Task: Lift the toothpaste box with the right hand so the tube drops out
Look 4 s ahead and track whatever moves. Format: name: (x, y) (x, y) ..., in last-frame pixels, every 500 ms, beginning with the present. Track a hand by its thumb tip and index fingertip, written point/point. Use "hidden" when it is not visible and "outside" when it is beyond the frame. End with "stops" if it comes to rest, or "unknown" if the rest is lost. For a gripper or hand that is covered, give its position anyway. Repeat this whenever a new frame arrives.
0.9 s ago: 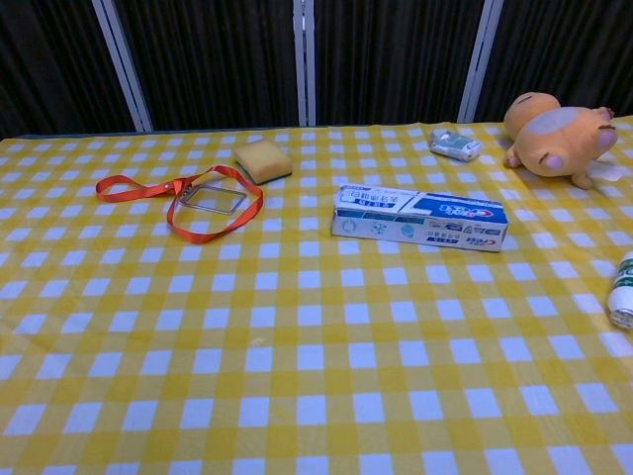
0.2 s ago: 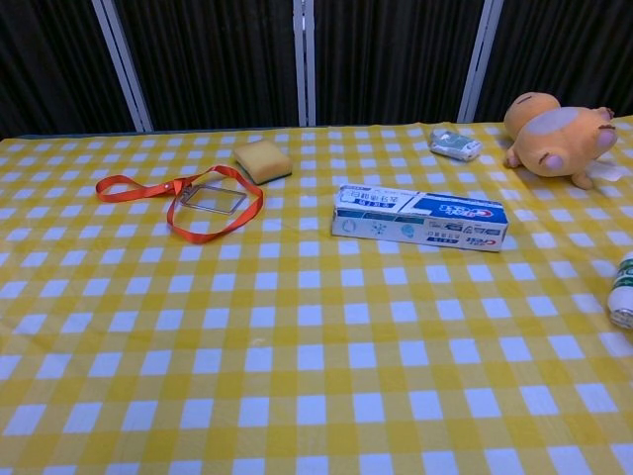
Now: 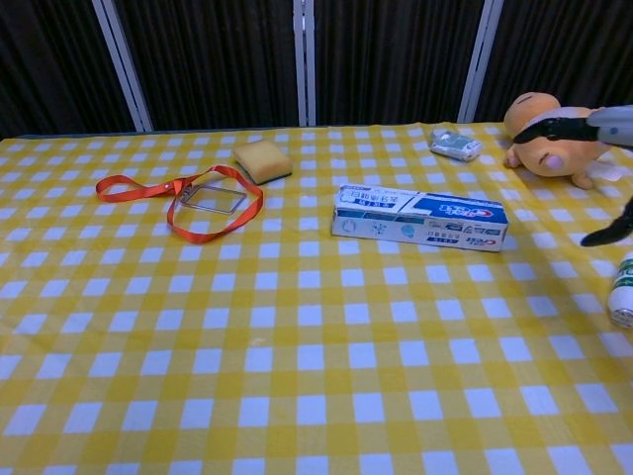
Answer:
blue and white toothpaste box: (419, 218) (419, 218) (421, 221) (426, 187) (467, 67) (497, 16) (516, 55) (522, 131) (493, 230)
toothpaste tube: hidden hidden hidden hidden hidden (450, 63) (379, 266) (376, 275) (376, 275)
right robot hand: (582, 242)/(513, 141) (444, 236)/(408, 160) (434, 239)/(418, 193) (438, 207)/(422, 158) (482, 91)/(458, 29) outside outside (569, 133)/(513, 77) (545, 211)/(480, 123)

